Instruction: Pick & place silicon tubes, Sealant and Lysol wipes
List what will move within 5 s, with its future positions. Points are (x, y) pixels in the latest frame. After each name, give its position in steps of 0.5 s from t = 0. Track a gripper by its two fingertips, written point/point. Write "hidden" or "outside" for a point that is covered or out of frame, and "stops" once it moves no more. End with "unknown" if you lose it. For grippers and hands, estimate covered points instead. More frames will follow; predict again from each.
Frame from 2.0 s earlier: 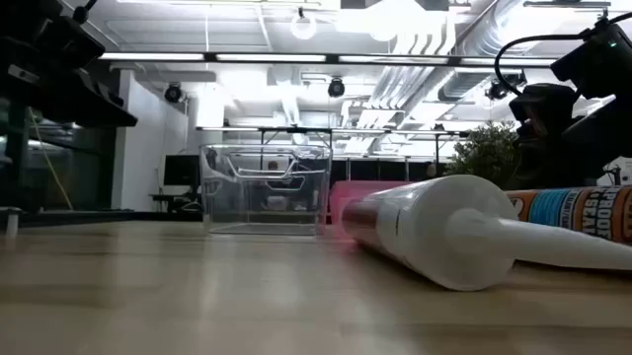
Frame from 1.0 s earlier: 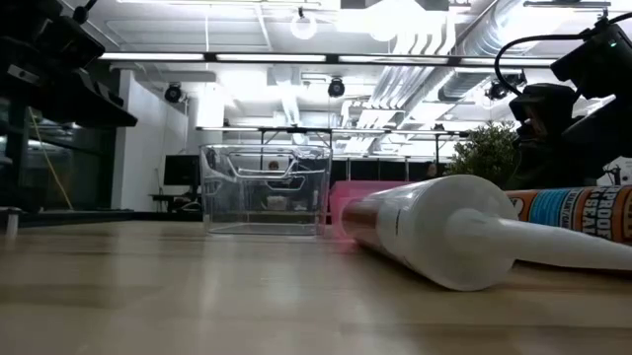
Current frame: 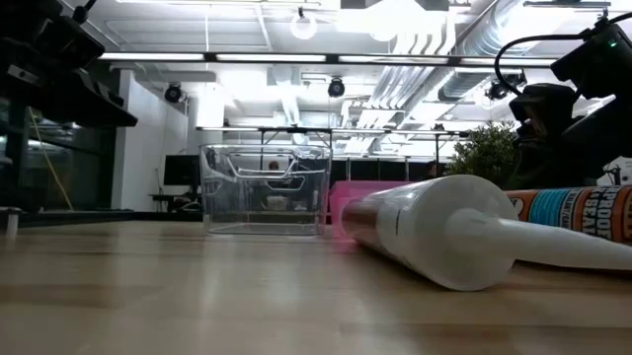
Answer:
robot's left gripper: (131, 124)/(131, 124) (131, 107)/(131, 107) (148, 78)/(148, 77) (152, 88)/(152, 88) (91, 123)/(91, 123) (51, 131)/(51, 131) outside outside outside outside outside

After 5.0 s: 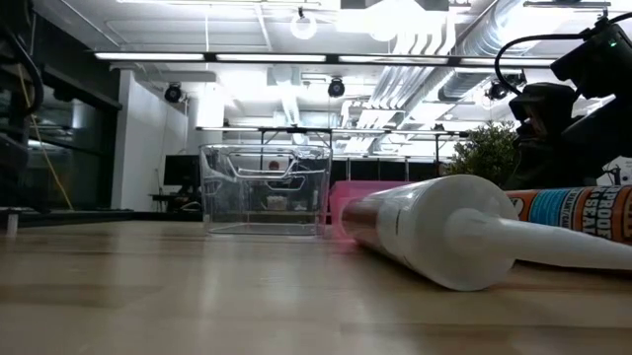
orange sealant tube with gorilla logo: hidden (4, 211) (39, 158) hidden hidden hidden (269, 6) (268, 22) stops
robot's left gripper: outside outside (11, 190)/(57, 168) (168, 70)/(182, 40) (258, 3)/outside outside outside outside (302, 6)/outside outside outside
robot's right gripper: (495, 203)/(496, 204) (495, 203)/(496, 204) (495, 203)/(496, 204) (495, 203)/(496, 204) (495, 203)/(496, 204) (495, 203)/(496, 204) (495, 203)/(496, 204) (494, 202)/(494, 204) (464, 151)/(465, 153) (415, 15)/(415, 16) outside

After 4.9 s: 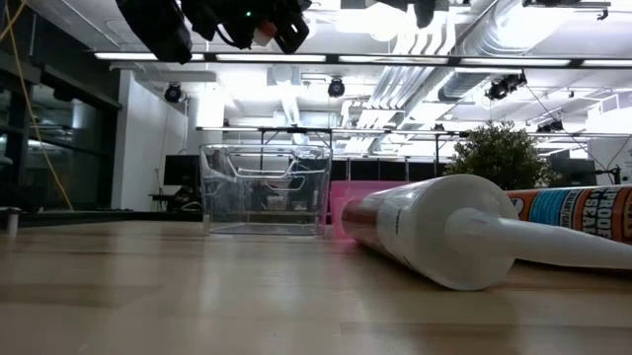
orange sealant tube with gorilla logo: (267, 22) (267, 22) (267, 22) (272, 19) (277, 17) (284, 18) (290, 20) (321, 33) (324, 53) (298, 81) (265, 121)
robot's left gripper: outside outside outside outside outside outside outside (334, 24)/outside (295, 18)/outside outside outside
robot's right gripper: outside (351, 15)/(352, 16) outside/(355, 4) outside outside outside outside outside (321, 22)/(332, 30) (288, 58)/(298, 69) (247, 103)/(258, 110)

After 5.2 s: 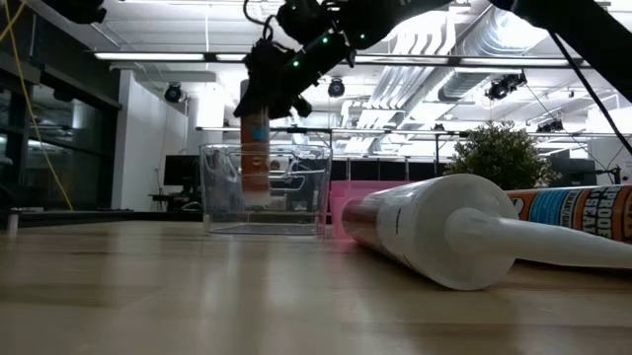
orange sealant tube with gorilla logo: (255, 140) (257, 157) (258, 163) stops
robot's right gripper: (240, 113)/(252, 119) (241, 129)/(255, 133) (243, 140)/(258, 145) (242, 149)/(269, 157) (241, 138)/(267, 145) (271, 135)/(296, 141) (327, 73)/(347, 88) (397, 30)/(370, 62) (447, 133)/(370, 118) (466, 169)/(366, 136) (454, 199)/(352, 153)

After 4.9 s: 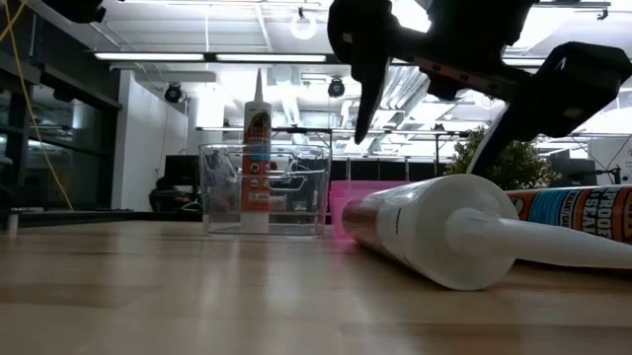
white and red silicone tube: (456, 232) (456, 232) (470, 232) (443, 231) (397, 208) (308, 97) (267, 40) (253, 27) (273, 45) (294, 75) (279, 91)
robot's right gripper: (457, 194)/(356, 149) (452, 253)/(356, 213) (459, 273)/(364, 240) (474, 277)/(400, 258) (427, 254)/(368, 234) (345, 154)/(300, 140) outside outside (247, 12)/(263, 30) (275, 48)/(290, 63) (261, 64)/(276, 78)

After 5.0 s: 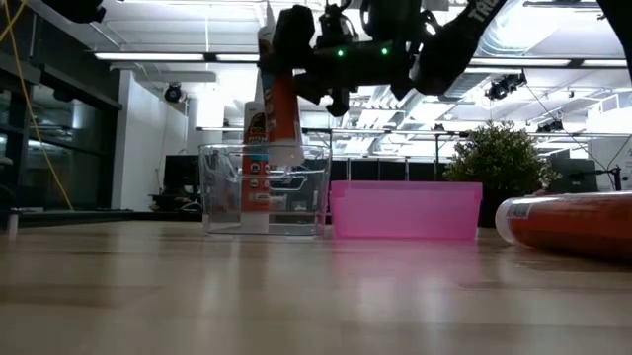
white and red silicone tube: (279, 91) (279, 92) (278, 93) (277, 90) (276, 88) (276, 88) (278, 78) (281, 39) (273, 31) (271, 37) (270, 41)
robot's left gripper: outside outside outside outside outside outside outside (260, 22)/outside (267, 12)/outside (266, 1)/outside (267, 6)/outside
robot's right gripper: (261, 64)/(276, 78) (261, 64)/(275, 78) (261, 62)/(275, 77) (259, 60)/(274, 74) (258, 58)/(273, 73) (258, 58)/(273, 72) (261, 51)/(276, 66) outside/(276, 14) outside/(264, 19) (246, 13)/(258, 32) (252, 5)/(264, 25)

